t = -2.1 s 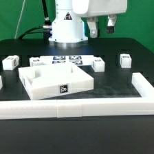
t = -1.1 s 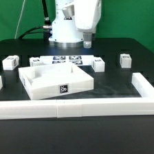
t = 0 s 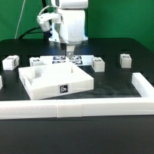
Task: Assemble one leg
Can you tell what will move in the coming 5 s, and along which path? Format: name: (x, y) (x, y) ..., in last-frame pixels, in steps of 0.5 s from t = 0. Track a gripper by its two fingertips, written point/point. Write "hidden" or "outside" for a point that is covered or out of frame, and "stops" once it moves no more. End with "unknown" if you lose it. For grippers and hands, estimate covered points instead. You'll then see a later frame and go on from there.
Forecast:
white square tabletop: (55, 80) (55, 80) (55, 80) (55, 80) (55, 82) (56, 82) (73, 83) (95, 87) (108, 88) (110, 88) (110, 88)
robot gripper: (70, 58)/(64, 50) (62, 64)/(55, 55) (58, 71)/(52, 62) (57, 75)/(52, 65) (56, 73)/(54, 70) (56, 73)/(54, 70) (75, 74)/(74, 71) (96, 78)/(94, 75) (108, 80)/(106, 77) (110, 81)/(108, 76) (110, 84)/(106, 73)

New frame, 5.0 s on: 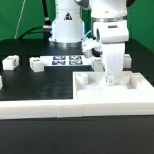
robot gripper: (110, 84)/(106, 73) (110, 84)/(106, 73) (113, 60)/(112, 51) (108, 61)/(117, 52) (105, 59)/(126, 54) (108, 57)/(135, 56) (112, 55)/(138, 54) (112, 58)/(137, 57) (112, 61)/(137, 60) (113, 63)/(137, 63) (114, 63)/(135, 63)

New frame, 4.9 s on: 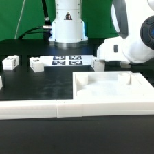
white table leg with tags: (125, 61) (125, 61) (126, 52) (130, 46) (133, 47) (135, 48) (131, 48) (130, 50) (131, 58) (130, 59) (135, 67)
robot gripper: (113, 63)/(137, 63) (119, 63)/(130, 62) (120, 53)/(132, 53) (123, 47)/(135, 46) (126, 47)/(139, 46) (127, 48)/(141, 46) (122, 48)/(137, 45) (121, 50)/(136, 46) (121, 58)/(138, 54) (120, 60)/(137, 55) (125, 68)/(143, 62)

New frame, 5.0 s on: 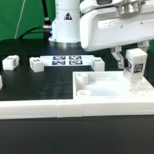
white table leg with tags: (135, 67) (138, 73) (138, 75) (137, 75) (135, 75) (135, 75) (135, 75) (135, 75) (136, 75) (136, 75) (137, 75)
robot gripper: (125, 68)/(143, 62) (127, 73)/(145, 68) (126, 75)/(147, 70) (122, 76)/(149, 70) (118, 76)/(150, 70) (118, 72)/(151, 66) (115, 68)/(150, 62) (122, 70)/(152, 61) (126, 70)/(152, 62) (126, 70)/(150, 65) (126, 69)/(148, 68)

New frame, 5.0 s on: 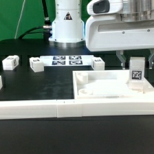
robot gripper: (126, 69)/(148, 68) (123, 68)/(151, 68) (120, 68)/(153, 68) (118, 71)/(153, 66) (124, 72)/(153, 65) (128, 71)/(148, 68) (127, 69)/(148, 72) (127, 68)/(149, 73) (124, 69)/(151, 73) (120, 72)/(153, 70) (124, 74)/(152, 68)

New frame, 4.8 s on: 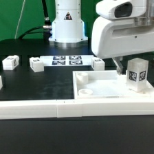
robot gripper: (121, 75)/(153, 68) (127, 74)/(150, 69) (128, 73)/(148, 71) (128, 71)/(148, 75) (124, 69)/(153, 76) (122, 72)/(153, 74) (125, 76)/(152, 71) (130, 76)/(149, 71) (128, 75)/(148, 73) (126, 73)/(146, 77) (121, 72)/(152, 79)

